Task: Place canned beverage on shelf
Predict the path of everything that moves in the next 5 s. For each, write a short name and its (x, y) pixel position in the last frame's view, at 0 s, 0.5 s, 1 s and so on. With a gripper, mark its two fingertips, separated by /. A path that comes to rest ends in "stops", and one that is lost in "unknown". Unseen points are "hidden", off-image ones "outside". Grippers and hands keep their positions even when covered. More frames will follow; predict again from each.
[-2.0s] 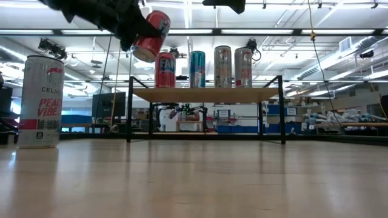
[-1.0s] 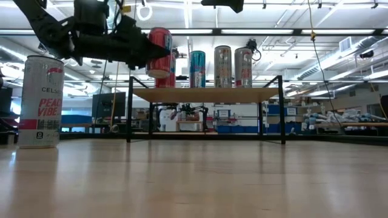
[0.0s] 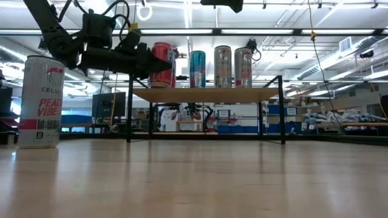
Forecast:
robot's left gripper: (165, 71)/(171, 66) (163, 73)/(169, 68) (163, 73)/(169, 68) (164, 74)/(170, 69) (165, 74)/(171, 68) (165, 73)/(171, 68) (165, 73)/(171, 68) (165, 73)/(171, 68) (165, 73)/(171, 68) (165, 72)/(172, 67) (163, 60)/(170, 53)

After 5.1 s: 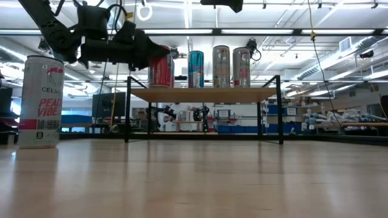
robot's left gripper: (163, 59)/(169, 51) (161, 41)/(168, 32) (178, 31)/(184, 21) (159, 29)/(169, 19) (149, 36)/(162, 28) (150, 45)/(165, 36) (152, 53)/(168, 46) (153, 56)/(169, 50) (152, 56)/(168, 51) (154, 57)/(166, 53) (155, 57)/(163, 52)
robot's right gripper: outside/(202, 2) outside/(201, 1) outside outside outside outside outside stops

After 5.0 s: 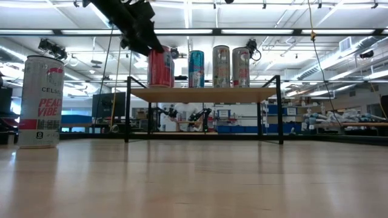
robot's left gripper: (155, 57)/(163, 52) (154, 57)/(157, 52) (155, 55)/(153, 49) (158, 51)/(155, 47) (159, 50)/(157, 45) (161, 58)/(161, 54) (160, 60)/(161, 56) (159, 61)/(161, 56) (159, 61)/(161, 56) (159, 62)/(161, 56) (155, 59)/(158, 51)

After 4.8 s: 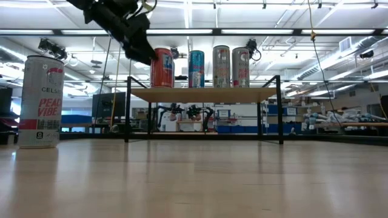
orange Fanta can: (162, 69) (162, 69) (162, 69) (162, 69) (162, 69) (162, 69) (162, 68) (161, 66) (156, 62) (157, 64) (158, 66)
robot's left gripper: (155, 65)/(158, 59) (158, 46)/(162, 37) (162, 48)/(169, 39) (164, 55)/(171, 47) (162, 59)/(169, 50) (160, 60)/(166, 53) (161, 59)/(165, 54) (161, 58)/(162, 54) (157, 51)/(157, 43) (162, 57)/(158, 52) (162, 55)/(155, 51)

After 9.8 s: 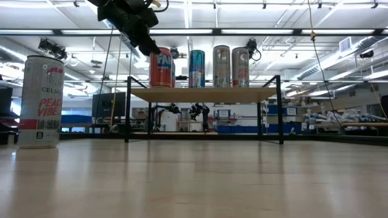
robot's left gripper: (164, 58)/(160, 52) (166, 54)/(163, 47) (159, 51)/(155, 39) (161, 44)/(159, 34) (165, 37)/(160, 23) (161, 49)/(158, 38) (161, 54)/(161, 46) (154, 59)/(156, 52) (159, 55)/(160, 47) (159, 57)/(161, 51) (153, 60)/(156, 55)

